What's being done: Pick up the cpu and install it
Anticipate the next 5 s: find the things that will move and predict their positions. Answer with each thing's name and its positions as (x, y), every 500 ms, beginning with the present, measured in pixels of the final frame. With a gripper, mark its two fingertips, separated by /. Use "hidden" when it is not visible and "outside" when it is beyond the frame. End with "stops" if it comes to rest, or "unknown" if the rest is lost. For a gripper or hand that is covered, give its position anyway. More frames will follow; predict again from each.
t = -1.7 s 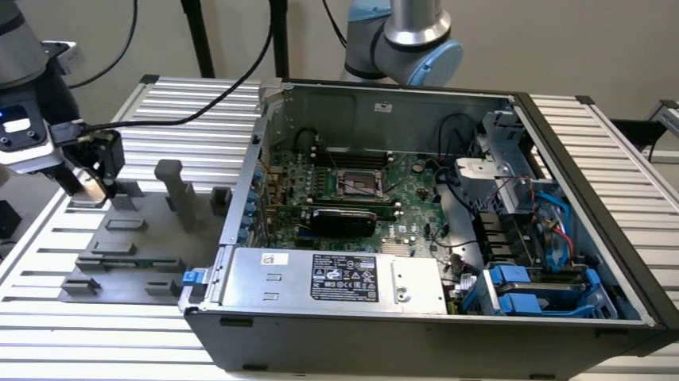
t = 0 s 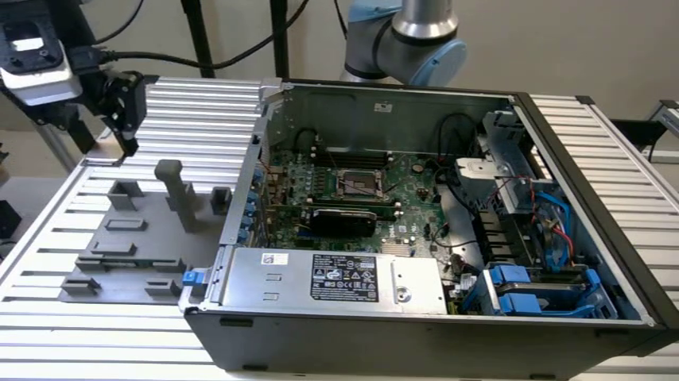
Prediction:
silver CPU chip: (106, 148) (120, 141) (134, 134) (154, 132) (174, 131) (194, 129) (214, 128) (236, 129) (256, 129) (277, 129) (297, 128)
gripper: (134, 152)/(96, 151) (148, 141)/(109, 139) (165, 134)/(125, 132) (183, 131)/(144, 129) (203, 130)/(163, 128) (223, 130)/(184, 129) (243, 131)/(204, 129) (263, 132)/(224, 130) (283, 132)/(244, 130) (303, 132)/(264, 130) (322, 131)/(284, 130)

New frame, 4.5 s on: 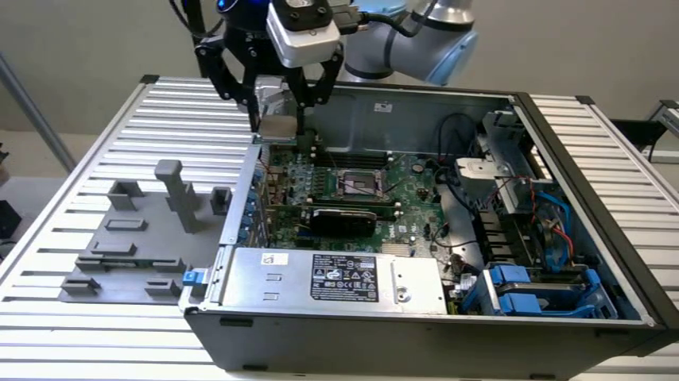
silver CPU chip: (277, 129) (297, 128) (317, 126) (337, 125) (346, 121) (354, 116) (361, 111) (368, 107) stops
gripper: (303, 132)/(264, 130) (322, 131)/(284, 130) (342, 130)/(304, 129) (360, 128)/(323, 126) (372, 123)/(337, 122) (380, 117)/(346, 116) (384, 111)/(351, 109) (388, 107)/(356, 106) stops

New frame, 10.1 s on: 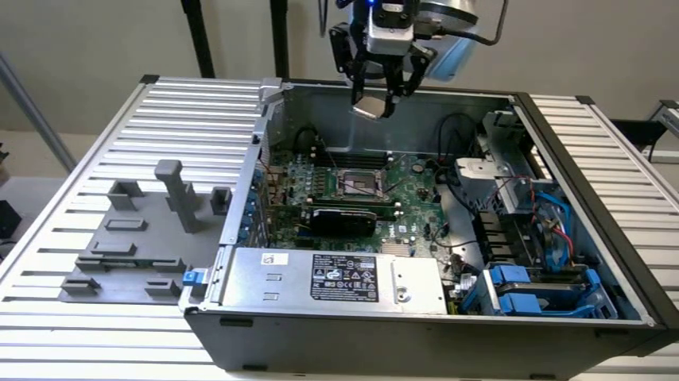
gripper: (387, 114)/(360, 104) (387, 116)/(360, 104) (386, 117)/(361, 104) (385, 118)/(362, 104) (384, 119)/(363, 105) (382, 121)/(364, 105) (381, 122)/(365, 105) (379, 122)/(366, 106) (378, 123)/(367, 106) stops

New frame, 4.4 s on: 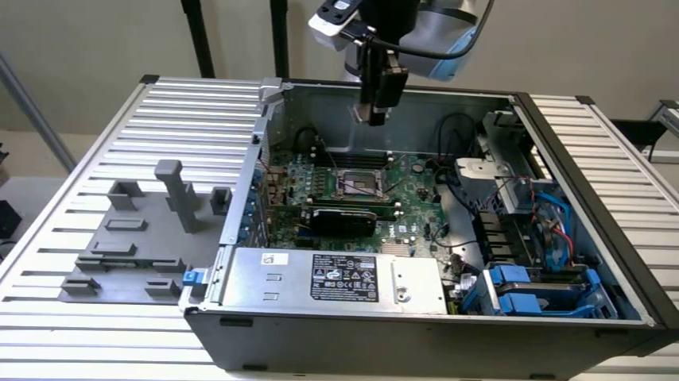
silver CPU chip: (368, 112) (369, 113) (369, 114) (369, 115) (368, 118) (366, 122) (365, 126) (365, 130) (365, 135) (366, 140) (366, 145)
gripper: (377, 124)/(368, 106) (375, 125)/(369, 107) (373, 125)/(370, 108) (371, 128)/(371, 110) (369, 129)/(370, 110) (366, 133)/(367, 115) (365, 138)/(366, 119) (365, 142)/(365, 124) (367, 147)/(366, 128) (370, 151)/(368, 133) (370, 156)/(367, 137)

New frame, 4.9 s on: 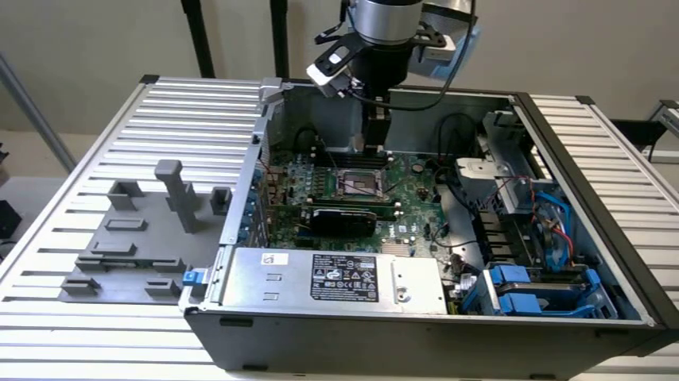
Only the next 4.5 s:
silver CPU chip: (366, 144) (365, 147) (364, 151) (364, 155) (364, 158) (363, 162) (362, 166) (361, 170) (361, 173) (361, 176)
gripper: (370, 155)/(367, 137) (369, 159)/(367, 141) (368, 163)/(366, 144) (367, 165)/(365, 147) (367, 169)/(364, 151) (366, 173)/(364, 155) (366, 177)/(364, 159) (365, 180)/(363, 162) (364, 182)/(362, 164) (364, 185)/(362, 167)

